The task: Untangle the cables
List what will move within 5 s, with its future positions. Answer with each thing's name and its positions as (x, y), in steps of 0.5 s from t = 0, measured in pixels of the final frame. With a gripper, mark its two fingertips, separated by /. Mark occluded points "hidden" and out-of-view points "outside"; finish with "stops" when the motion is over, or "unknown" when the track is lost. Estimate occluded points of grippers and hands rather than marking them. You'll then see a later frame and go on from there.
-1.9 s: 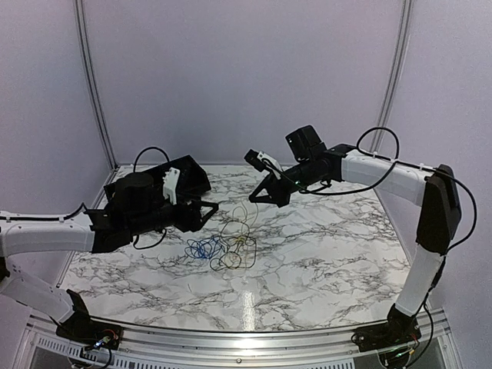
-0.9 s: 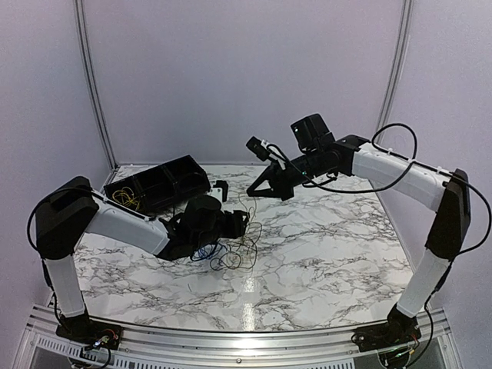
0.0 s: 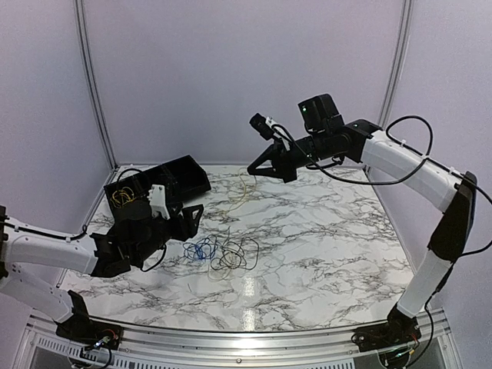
yellow cable: (240, 194) (242, 200) (243, 202) (241, 206) (240, 209) (244, 209) (246, 209) (249, 203) (252, 200) (255, 205) (255, 207)
robot's left gripper: (183, 206)/(203, 208) (222, 188)/(242, 198) (232, 183)/(246, 186) (222, 188)/(232, 188) (214, 203)/(224, 203) (196, 192)/(211, 193) (232, 204)/(240, 206) (228, 223)/(238, 221) (211, 230)/(224, 229) (203, 189)/(217, 193) (239, 191)/(249, 197)
robot's right gripper: (250, 171)/(250, 171) (248, 180)/(248, 180) (249, 184)/(249, 184) (248, 184)/(248, 184) (249, 186)/(249, 186) (252, 189)/(252, 189) (253, 190)/(253, 190) (254, 184)/(254, 184) (263, 172)/(263, 172) (265, 185)/(265, 185) (262, 189)/(262, 189)

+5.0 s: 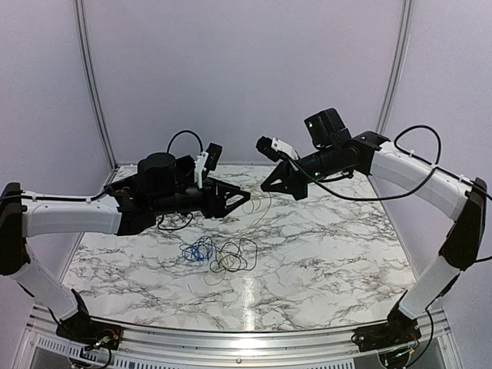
yellow cable: (255, 208) (247, 207) (235, 205) (162, 188) (134, 191) (124, 193) (129, 194) (130, 200) stops
robot's left gripper: (239, 191)/(249, 197) (251, 196)/(254, 197) (236, 192)/(236, 192) (165, 170)/(165, 170) (118, 161)/(118, 161) (117, 163)/(117, 163) (129, 161)/(129, 161) (124, 188)/(124, 188) (127, 194)/(127, 194) (129, 196)/(129, 196) (122, 192)/(130, 190)
robot's right gripper: (262, 189)/(262, 189) (261, 190)/(261, 190) (289, 187)/(292, 179) (313, 209)/(317, 202) (312, 207)/(316, 200) (313, 208)/(316, 200) (313, 208)/(316, 200) (313, 211)/(316, 203) stops

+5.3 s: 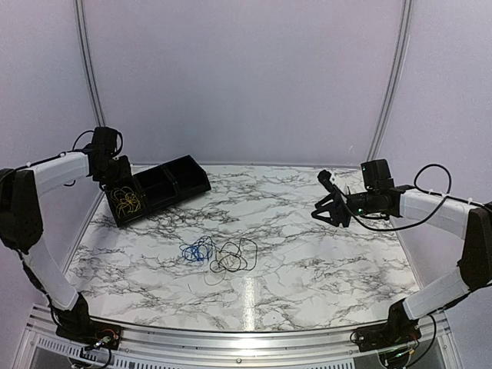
yellow cable: (220, 267) (220, 267) (220, 267) (220, 267) (219, 263) (219, 251) (218, 245) (220, 232) (228, 176) (240, 170) (252, 210)
blue cable: (198, 250) (198, 250) (198, 250) (198, 250) (198, 250) (199, 252) (202, 253) (202, 254) stops
robot's left gripper: (119, 176)/(130, 173) (152, 175)/(177, 178) (136, 172)/(162, 170) (131, 173)/(151, 166) (142, 172)/(158, 169) (165, 182)/(183, 186) (192, 224)/(208, 229) (217, 233)/(229, 235) (222, 243)/(233, 244) (217, 228)/(229, 228) (199, 198)/(215, 208)
robot's right gripper: (313, 215)/(316, 207) (306, 213)/(309, 205) (238, 230)/(239, 222) (220, 265)/(219, 254) (222, 257)/(223, 257) (222, 229)/(222, 228) (223, 225)/(223, 225) (221, 218)/(221, 218) (240, 123)/(240, 123) (248, 156)/(248, 156) (262, 188)/(262, 188)

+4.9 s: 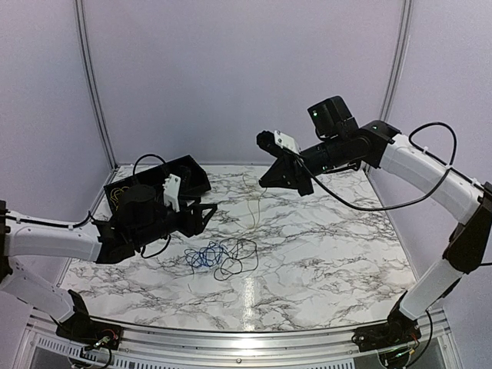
yellow cable: (253, 207) (245, 234) (243, 236) (242, 239) (243, 238) (213, 215) (161, 191) (133, 195) (130, 197) (128, 200) (128, 203)
robot's left gripper: (201, 200)/(217, 208) (214, 189)/(225, 206) (227, 193)/(233, 209) (224, 200)/(228, 217) (235, 212)/(235, 213) (206, 193)/(206, 193) (142, 176)/(143, 176) (99, 166)/(99, 166) (108, 169)/(108, 169) (118, 176)/(118, 176) (121, 190)/(121, 190)
robot's right gripper: (261, 184)/(261, 183) (253, 209)/(253, 209) (249, 215)/(248, 215) (245, 214)/(245, 214) (245, 212)/(245, 212) (270, 195)/(270, 187) (314, 215)/(316, 207) (316, 208)/(320, 200) (318, 205)/(322, 196) stops

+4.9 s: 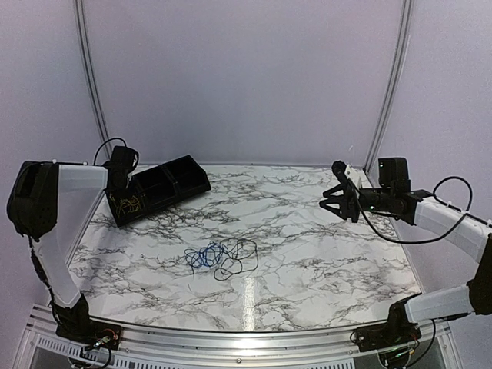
robot's left gripper: (120, 188)/(120, 188) (124, 195)/(124, 195) (114, 185)/(124, 187) (125, 159)/(138, 161) (186, 158)/(200, 164) (169, 173)/(195, 183) (162, 166)/(189, 174) (139, 163)/(169, 164) (150, 161)/(174, 166) (156, 161)/(177, 167) (169, 166)/(185, 173)
robot's right gripper: (321, 204)/(324, 195) (321, 204)/(324, 195) (321, 204)/(324, 195) (321, 204)/(324, 195) (297, 207)/(299, 199) (273, 224)/(274, 218) (268, 250)/(270, 244) (255, 262)/(257, 257) (257, 251)/(261, 247) (250, 247)/(251, 246) (254, 231)/(254, 231)

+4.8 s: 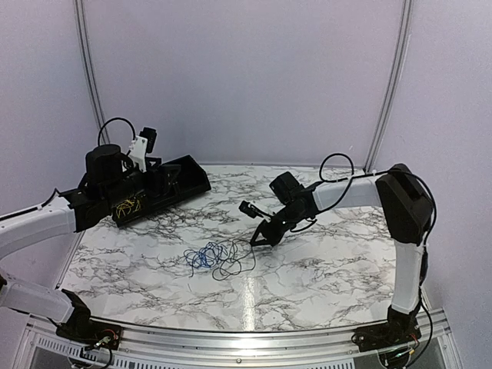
black cable: (231, 251) (237, 241) (241, 235) (243, 232) (246, 230) (253, 228) (258, 175) (262, 174) (266, 209) (268, 220) (269, 222)
blue cable: (205, 256) (207, 257) (210, 258) (215, 258) (217, 259) (218, 262) hidden (218, 264) stops
robot's left gripper: (161, 161)/(180, 168) (189, 177)/(203, 189) (235, 221)/(249, 237) (247, 221)/(247, 221) (253, 221)/(253, 221) (252, 229)/(259, 232) (251, 245)/(253, 245) (237, 247)/(244, 250) (223, 214)/(235, 219) (259, 201)/(270, 209) (279, 222)/(285, 227)
robot's right gripper: (252, 244)/(252, 244) (259, 221)/(259, 221) (262, 219)/(262, 219) (264, 224)/(266, 220) (262, 226)/(264, 217) (266, 214)/(266, 214) (288, 133)/(288, 133) (293, 145)/(293, 145) (289, 193)/(289, 193) (288, 202)/(288, 201) (288, 201)/(288, 201)

